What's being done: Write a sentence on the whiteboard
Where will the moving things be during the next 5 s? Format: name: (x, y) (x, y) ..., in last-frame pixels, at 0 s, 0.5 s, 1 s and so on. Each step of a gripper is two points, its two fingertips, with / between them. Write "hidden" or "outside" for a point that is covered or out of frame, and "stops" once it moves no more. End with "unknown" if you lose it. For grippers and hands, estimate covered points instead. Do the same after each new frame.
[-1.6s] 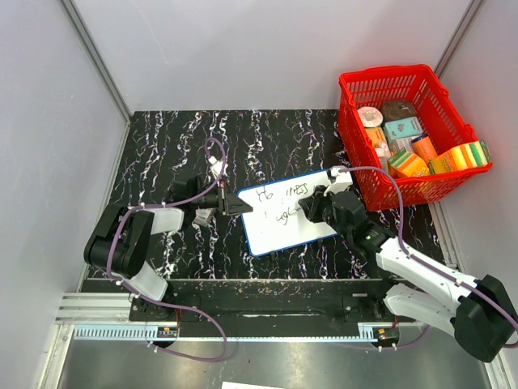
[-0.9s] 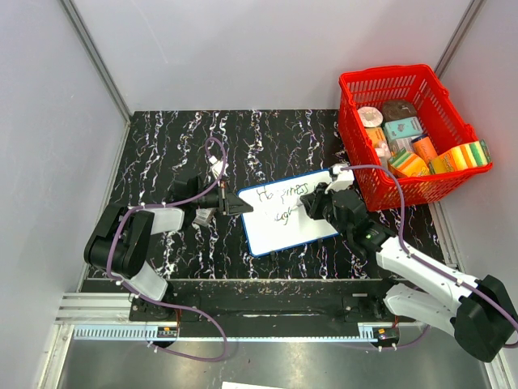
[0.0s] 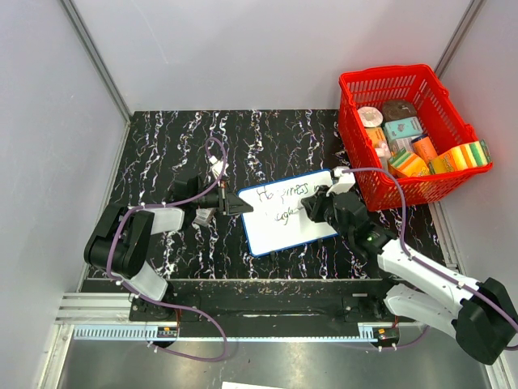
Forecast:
robot's right gripper: (303, 200)/(307, 200) (307, 200)/(310, 199) (306, 196)/(309, 195) (304, 195)/(307, 195) (309, 194)/(312, 194) (309, 191)/(313, 191) (307, 192)/(310, 192) (307, 196)/(310, 196) (306, 200)/(309, 200) (309, 202)/(312, 202) (312, 193)/(315, 193)

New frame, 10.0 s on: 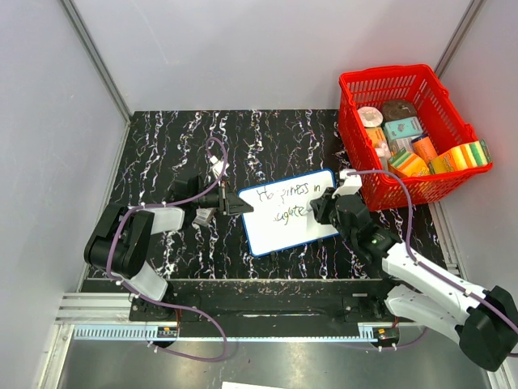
white marker pen: (314, 206) (319, 203) (322, 198) (319, 199) (318, 199) (318, 201) (318, 204) (318, 203) (319, 200) (320, 200) (324, 200)
robot's right gripper: (313, 202)/(316, 202) (316, 200)/(319, 200) (319, 191)/(322, 192) (317, 192)/(320, 193) (316, 194)/(320, 194) (317, 198)/(321, 198) (317, 201)/(321, 202) (316, 198)/(320, 198) (318, 194)/(322, 195) stops

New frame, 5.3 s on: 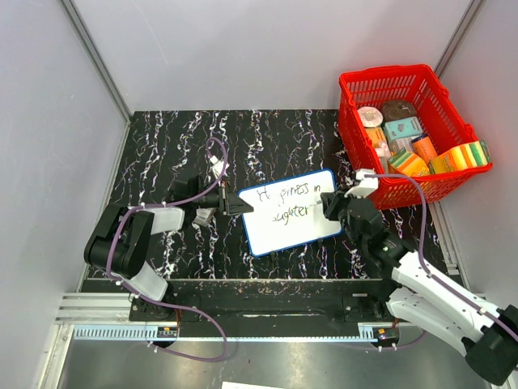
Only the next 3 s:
white marker pen: (327, 200) (330, 200) (329, 204) (324, 211) (314, 227) (309, 254) (307, 254)
robot's left gripper: (253, 209)/(253, 209) (248, 207)/(253, 210) (239, 200)/(250, 208) (205, 189)/(226, 193) (196, 195)/(218, 194) stops
robot's right gripper: (323, 194)/(326, 194) (325, 193)/(328, 193) (326, 198)/(329, 198) (316, 206)/(319, 206) (311, 215)/(313, 216) (312, 256)/(314, 257) (304, 249)/(322, 263)

